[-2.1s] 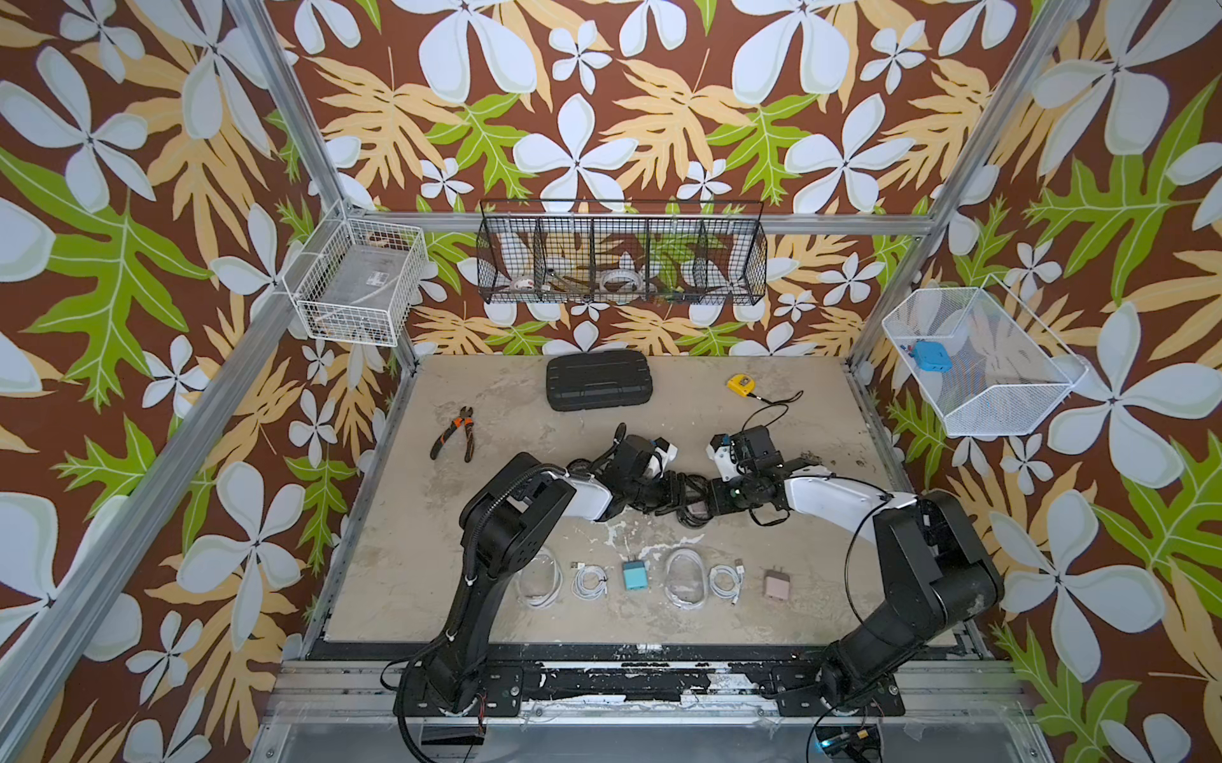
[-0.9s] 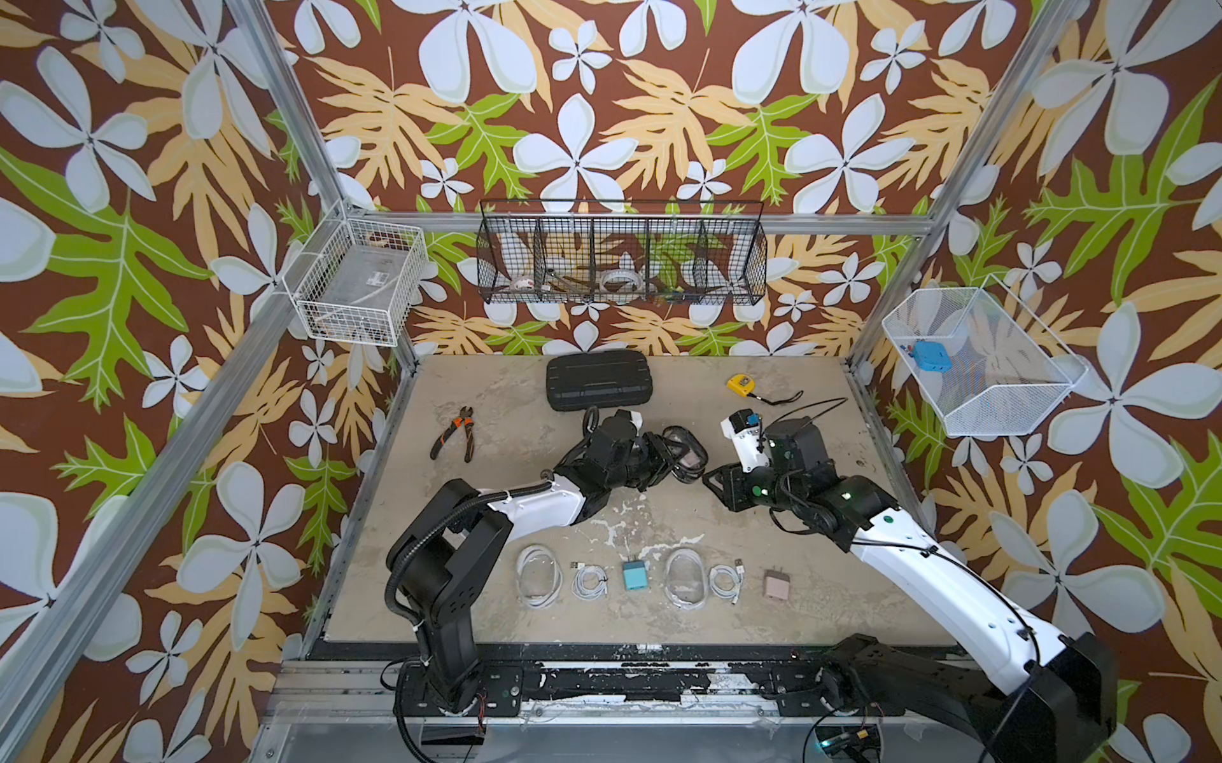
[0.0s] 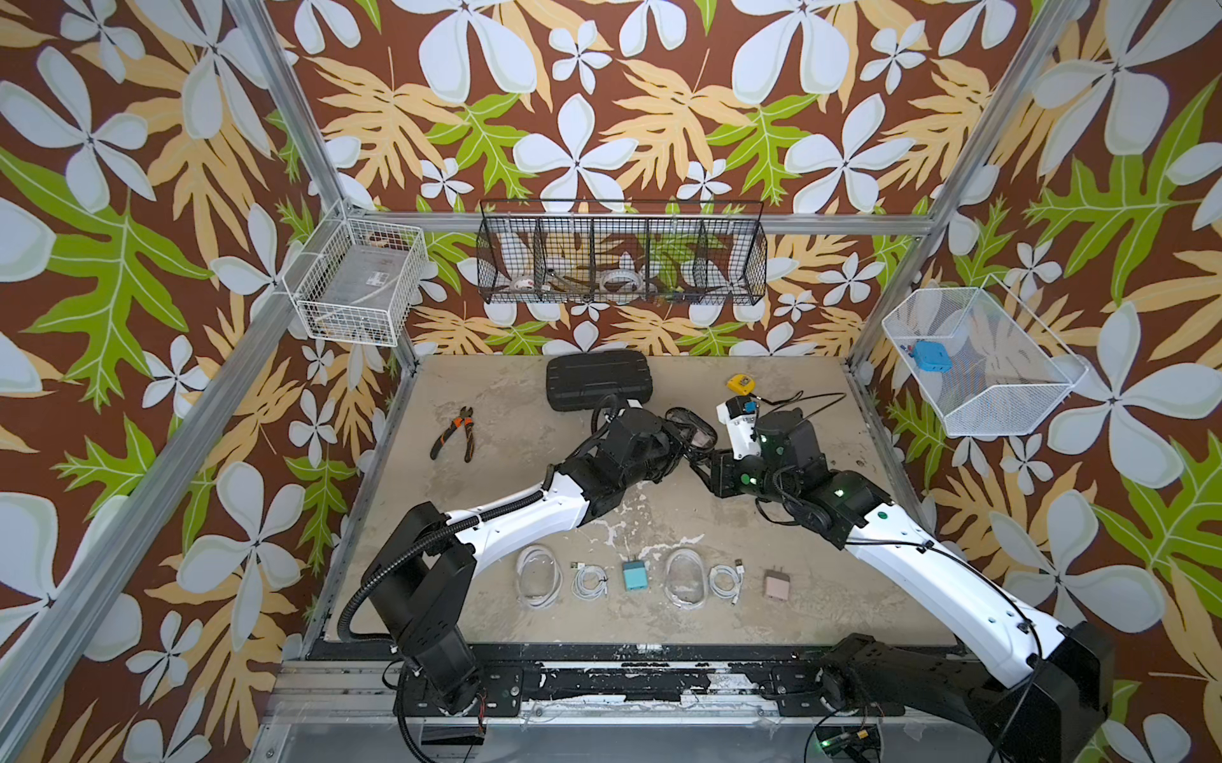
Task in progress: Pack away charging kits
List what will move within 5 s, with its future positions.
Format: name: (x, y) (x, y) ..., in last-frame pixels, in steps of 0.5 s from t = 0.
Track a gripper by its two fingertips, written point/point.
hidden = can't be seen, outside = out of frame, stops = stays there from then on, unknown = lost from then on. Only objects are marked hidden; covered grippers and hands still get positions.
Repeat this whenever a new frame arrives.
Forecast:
clear black-rimmed zip pouch with pink charger: (689, 435) (690, 435) (691, 435) (691, 436) (677, 437) (680, 461) (680, 472) (677, 475) (674, 465) (671, 459) (657, 444)
robot's left gripper: (687, 439)/(694, 428) (686, 437)/(693, 427) (685, 439)/(693, 429) (685, 439)/(694, 430) (673, 434)/(680, 426) (682, 461)/(688, 459) (682, 477)/(686, 477) (681, 476)/(685, 476) (675, 474)/(680, 473) (676, 461)/(679, 458) (656, 443)/(659, 436)
robot's right gripper: (691, 462)/(704, 460) (689, 457)/(697, 456) (697, 461)/(698, 461) (711, 464)/(711, 464) (737, 454)/(737, 454) (717, 435)/(734, 428) (696, 477)/(704, 471) (693, 485)/(693, 485) (691, 475)/(691, 475) (691, 468)/(691, 468) (693, 478)/(703, 466)

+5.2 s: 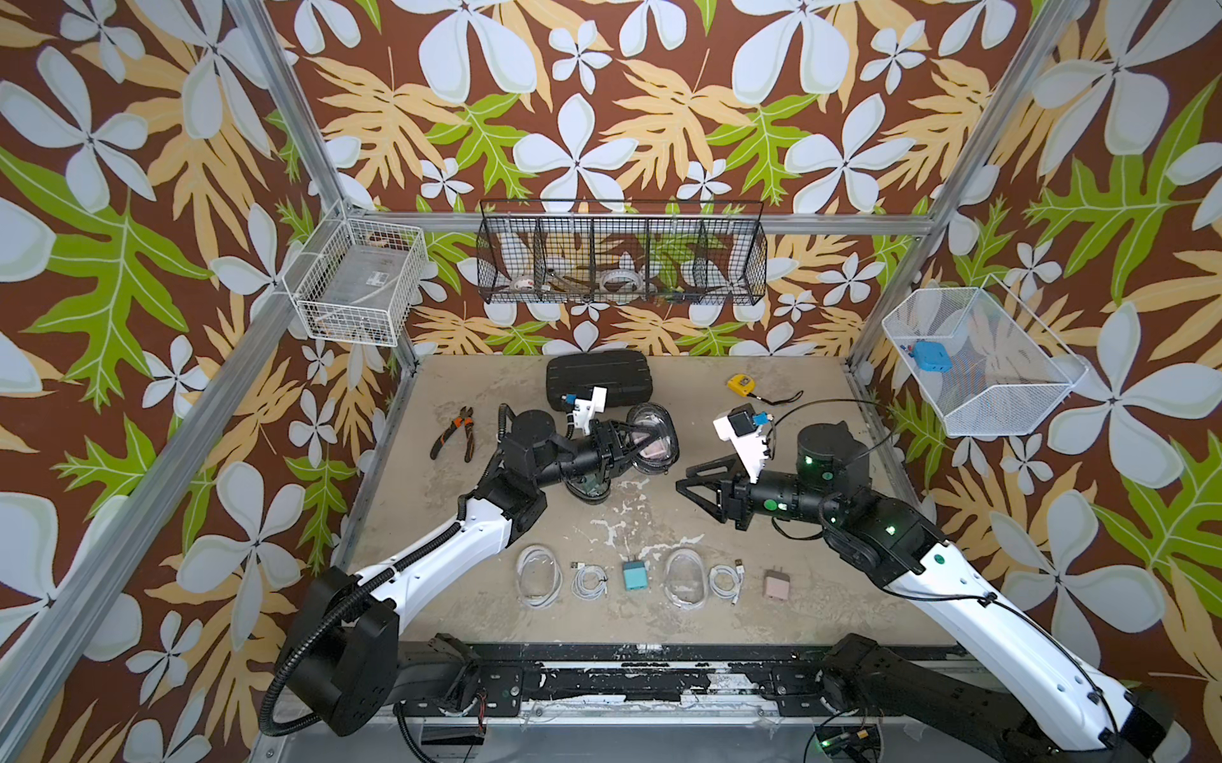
clear black-rimmed zip pouch with pink charger: (651, 437) (650, 438) (648, 438) (647, 439) (650, 438) (651, 439) (649, 440) (645, 439) (647, 450) (653, 469) (650, 472)
robot's left gripper: (655, 441)/(658, 433) (654, 443)/(657, 433) (654, 442)/(656, 433) (654, 444)/(656, 434) (654, 441)/(656, 432) (654, 443)/(657, 433) (652, 444)/(655, 434) (651, 444)/(655, 435) (654, 456)/(659, 451) (659, 475)/(664, 475) (658, 478)/(662, 478)
robot's right gripper: (677, 485)/(686, 473) (665, 479)/(675, 467) (662, 473)/(668, 466) (654, 472)/(658, 467) (664, 462)/(665, 462) (670, 466)/(670, 465) (677, 462)/(678, 462) (678, 457)/(679, 456) (686, 451)/(703, 435) (665, 466)/(671, 459) (664, 473)/(664, 473)

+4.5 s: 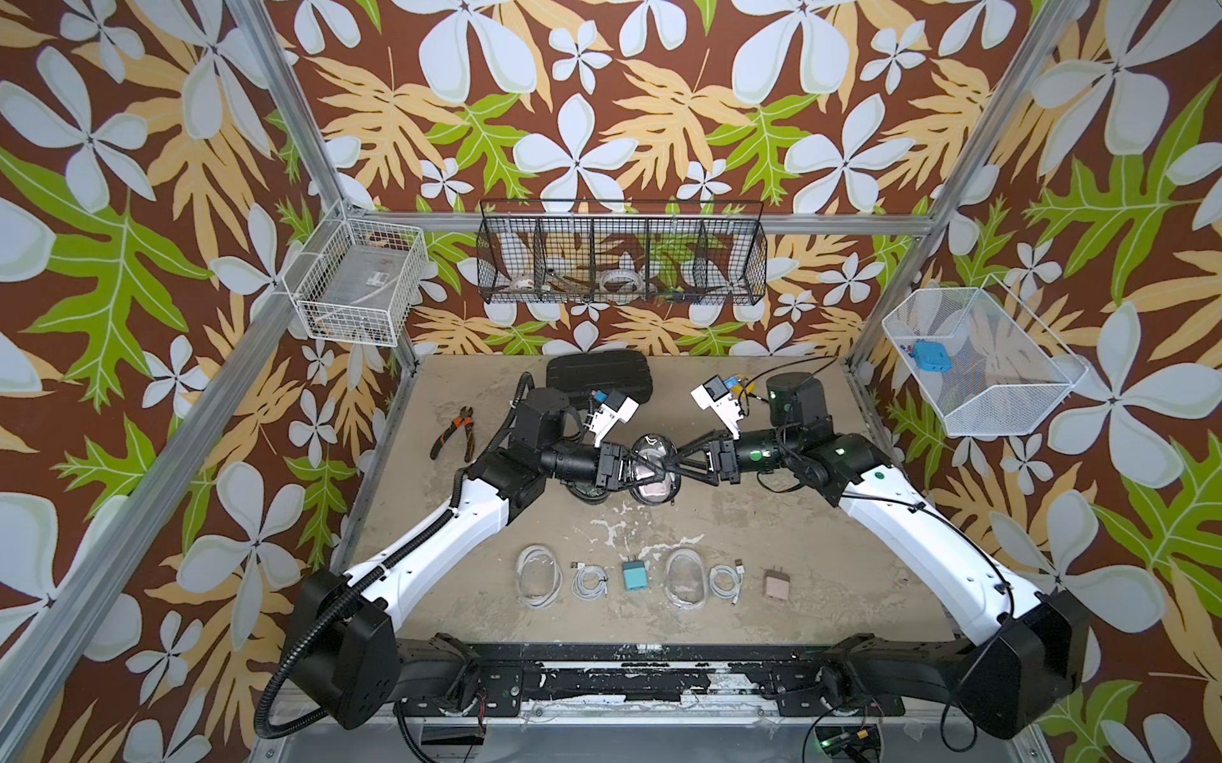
clear black-rimmed zip pouch with pink charger: (653, 469) (650, 472) (646, 467) (642, 456) (637, 445) (635, 443) (634, 443) (636, 444) (637, 460) (641, 486) (651, 504)
robot's left gripper: (659, 475)/(664, 475) (658, 478)/(662, 478) (648, 467)/(652, 464) (645, 445)/(646, 441) (642, 440)/(643, 432) (641, 444)/(642, 435) (640, 442)/(641, 432) (640, 442)/(641, 432) (646, 462)/(648, 454) (645, 497)/(649, 495) (658, 503)/(662, 509)
robot's right gripper: (665, 466)/(671, 459) (664, 473)/(664, 473) (660, 464)/(660, 464) (666, 445)/(668, 445) (654, 475)/(660, 468) (648, 478)/(654, 470) (645, 473)/(645, 473) (669, 461)/(669, 461) (670, 446)/(670, 446) (675, 428)/(683, 421) (654, 477)/(664, 457)

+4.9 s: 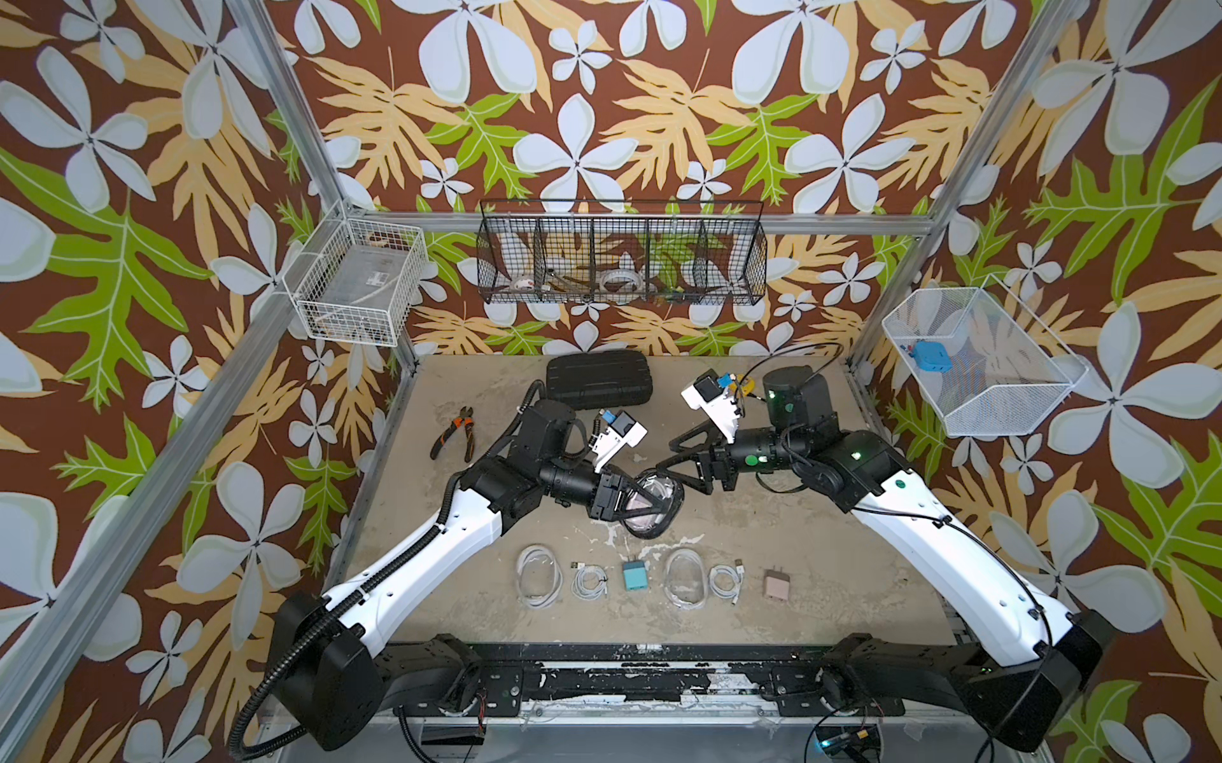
clear black-rimmed zip pouch with pink charger: (651, 504) (648, 508) (645, 488) (647, 458) (638, 448) (639, 442) (641, 444) (642, 444) (642, 444) (643, 448) (644, 455)
robot's left gripper: (657, 502)/(661, 507) (655, 510)/(659, 516) (636, 507)/(643, 515) (641, 460)/(644, 458) (634, 438)/(636, 436) (637, 434)/(639, 427) (640, 439)/(641, 431) (641, 443)/(642, 434) (641, 441)/(642, 433) (643, 443)/(645, 435) (642, 452)/(647, 447)
robot's right gripper: (657, 469)/(669, 448) (654, 491)/(654, 491) (657, 471)/(658, 471) (667, 447)/(667, 447) (663, 443)/(664, 446) (673, 459)/(682, 451) (665, 475)/(675, 464) (665, 473)/(672, 464) (668, 467)/(669, 467) (681, 450)/(682, 450) (678, 444)/(679, 443)

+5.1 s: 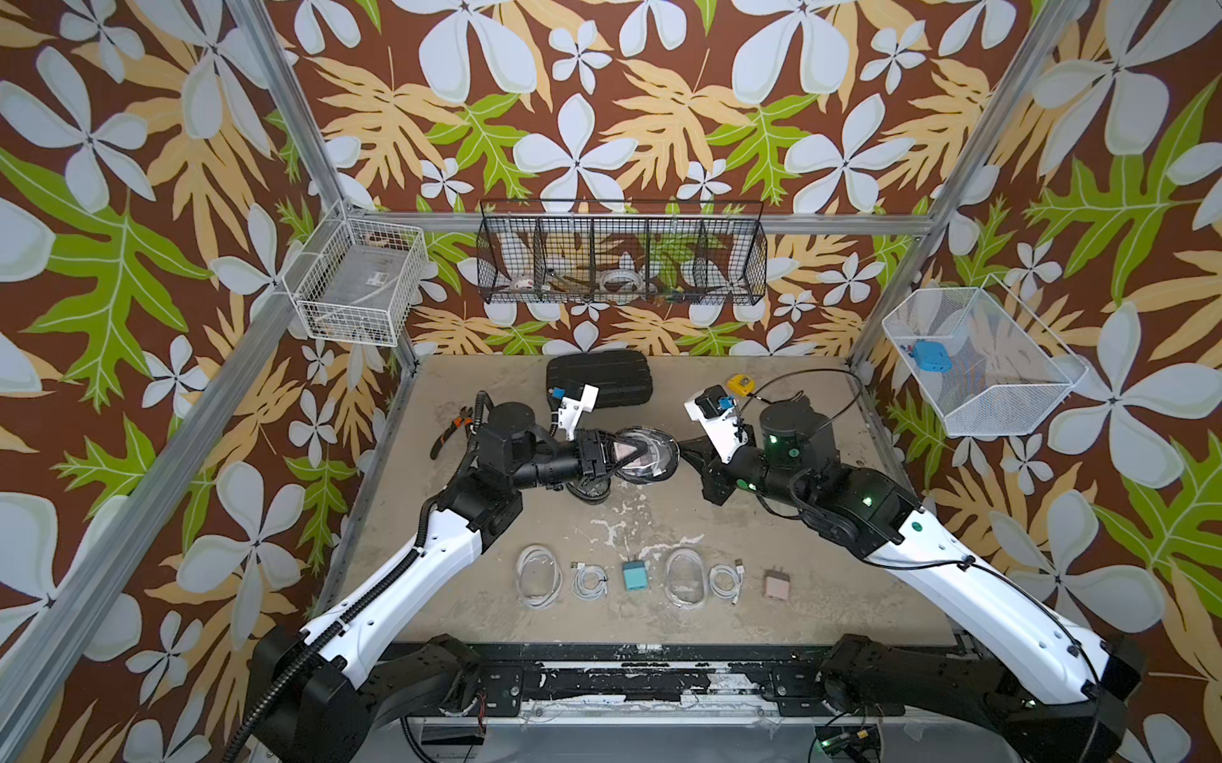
clear black-rimmed zip pouch with pink charger: (644, 456) (636, 479) (634, 489) (637, 476) (636, 468) (625, 457) stops
robot's left gripper: (641, 454)/(646, 449) (635, 472)/(641, 471) (633, 484)/(638, 485) (629, 482)/(636, 484) (630, 453)/(631, 450) (622, 442)/(622, 437) stops
robot's right gripper: (676, 447)/(676, 446) (653, 470)/(666, 449) (641, 479)/(642, 478) (655, 463)/(655, 463) (651, 457)/(652, 457) (657, 484)/(665, 469) (658, 482)/(665, 468) (652, 493)/(659, 477) (647, 480)/(650, 475) (657, 471)/(657, 471) (660, 454)/(660, 454)

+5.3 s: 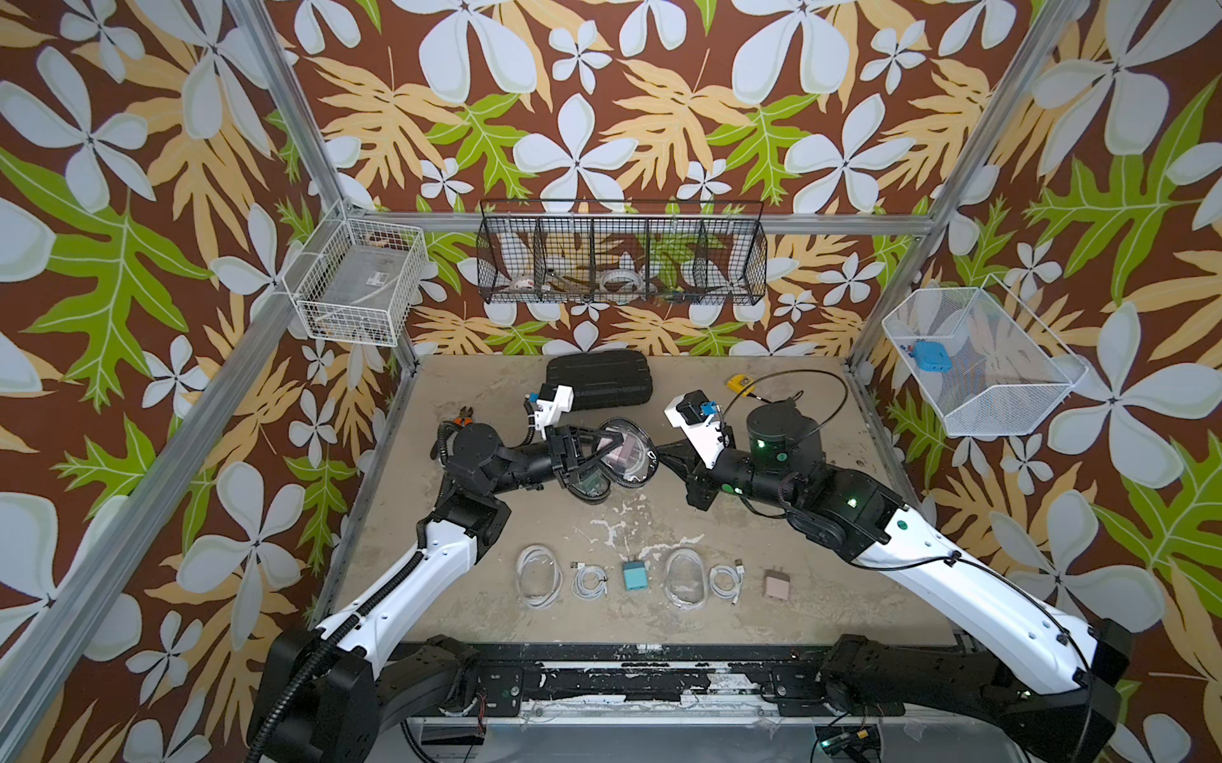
clear black-rimmed zip pouch with pink charger: (626, 452) (646, 460) (699, 481) stops
robot's left gripper: (623, 447)/(623, 441) (645, 447)/(649, 442) (700, 473)/(709, 471) (692, 477)/(702, 473) (645, 454)/(678, 454) (549, 522)/(588, 525) (527, 557)/(566, 558) (520, 570)/(559, 570) (528, 571)/(556, 571) (536, 573)/(555, 574) (544, 570)/(547, 570)
robot's right gripper: (655, 450)/(655, 450) (693, 438)/(714, 422) (695, 457)/(726, 439) (703, 455)/(736, 440) (697, 457)/(729, 440) (685, 465)/(713, 452) (675, 467)/(702, 453) (677, 473)/(703, 458) stops

